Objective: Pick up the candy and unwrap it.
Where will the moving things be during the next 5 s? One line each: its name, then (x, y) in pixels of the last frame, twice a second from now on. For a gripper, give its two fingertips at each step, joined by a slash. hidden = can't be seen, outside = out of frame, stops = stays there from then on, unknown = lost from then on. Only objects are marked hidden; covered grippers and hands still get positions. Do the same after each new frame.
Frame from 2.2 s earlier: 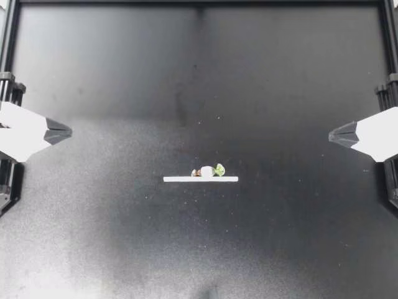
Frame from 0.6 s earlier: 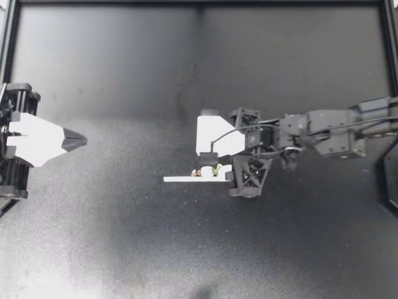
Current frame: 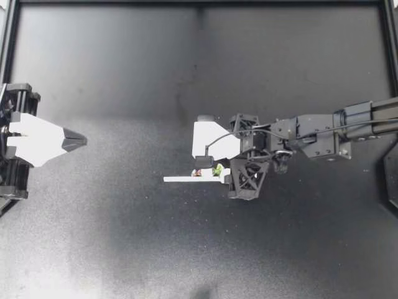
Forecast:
red, white and green candy wrapper: (208, 171) (208, 171) (207, 164) (205, 156) (201, 148) (195, 141) (194, 139) (197, 140) (199, 142) stops
robot's left gripper: (73, 139)/(73, 139) (73, 140)/(73, 140) (86, 145)/(86, 145) (117, 135)/(116, 154) (155, 124)/(155, 157) (164, 125)/(165, 157) (172, 132)/(173, 150) (172, 140)/(172, 141) stops
robot's right gripper: (224, 178)/(226, 149) (224, 178)/(225, 162) (224, 168)/(224, 168) (226, 154)/(226, 153) (222, 141)/(222, 141) (216, 133)/(216, 132) (216, 132)/(216, 132) (219, 134)/(219, 134) (223, 139)/(223, 139) (217, 140)/(217, 140) (222, 141)/(222, 141)

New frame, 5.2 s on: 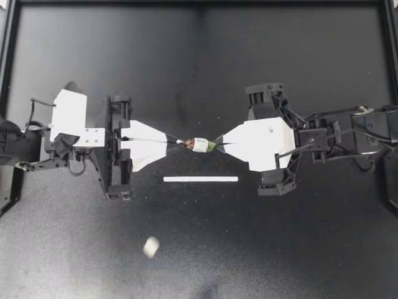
red, white and green candy wrapper: (199, 145) (200, 144) (194, 171) (177, 194) (173, 198) stops
round white candy: (151, 247) (132, 286) (128, 294) stops
robot's left gripper: (172, 142)/(172, 142) (172, 141)/(172, 143) (171, 129)/(172, 155) (170, 128)/(172, 154) (174, 116)/(176, 132) (173, 115)/(175, 128) stops
robot's right gripper: (223, 144)/(223, 144) (226, 161)/(222, 130) (230, 165)/(227, 132) (238, 158)/(236, 124) (246, 131)/(245, 114) (236, 133)/(235, 116) stops

